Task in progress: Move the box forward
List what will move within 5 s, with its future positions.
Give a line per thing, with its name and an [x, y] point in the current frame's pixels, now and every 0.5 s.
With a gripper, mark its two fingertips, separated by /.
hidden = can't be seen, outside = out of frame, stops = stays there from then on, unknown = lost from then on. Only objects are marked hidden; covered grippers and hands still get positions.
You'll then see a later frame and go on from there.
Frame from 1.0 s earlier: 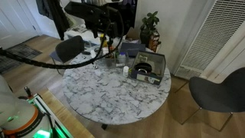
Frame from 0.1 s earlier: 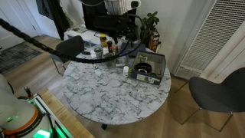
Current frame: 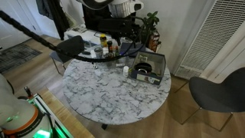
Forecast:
open dark blue box: [148, 68] [148, 68] [148, 68] [148, 68] [148, 68] [148, 68] [148, 68] [148, 69] [147, 70] [146, 71] [147, 74]
gripper: [136, 48]/[121, 46] [151, 55]/[138, 54] [161, 62]/[148, 61] [163, 62]/[150, 60] [162, 64]/[150, 62] [164, 68]/[153, 67] [165, 74]/[155, 71] [164, 76]/[155, 73] [161, 81]/[157, 79] [157, 83]/[157, 83] [160, 87]/[159, 87]

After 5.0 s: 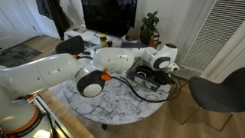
open dark blue box: [147, 74] [148, 77] [149, 78] [149, 78] [149, 79] [149, 80] [149, 82] [149, 83] stops
gripper: [160, 87]/[159, 87] [163, 91]/[162, 91] [163, 92]/[162, 91] [163, 92]/[163, 92] [163, 92]/[162, 92] [164, 94]/[164, 94] [166, 96]/[165, 96] [166, 96]/[166, 96] [167, 97]/[164, 98] [169, 94]/[161, 96] [170, 92]/[159, 91]

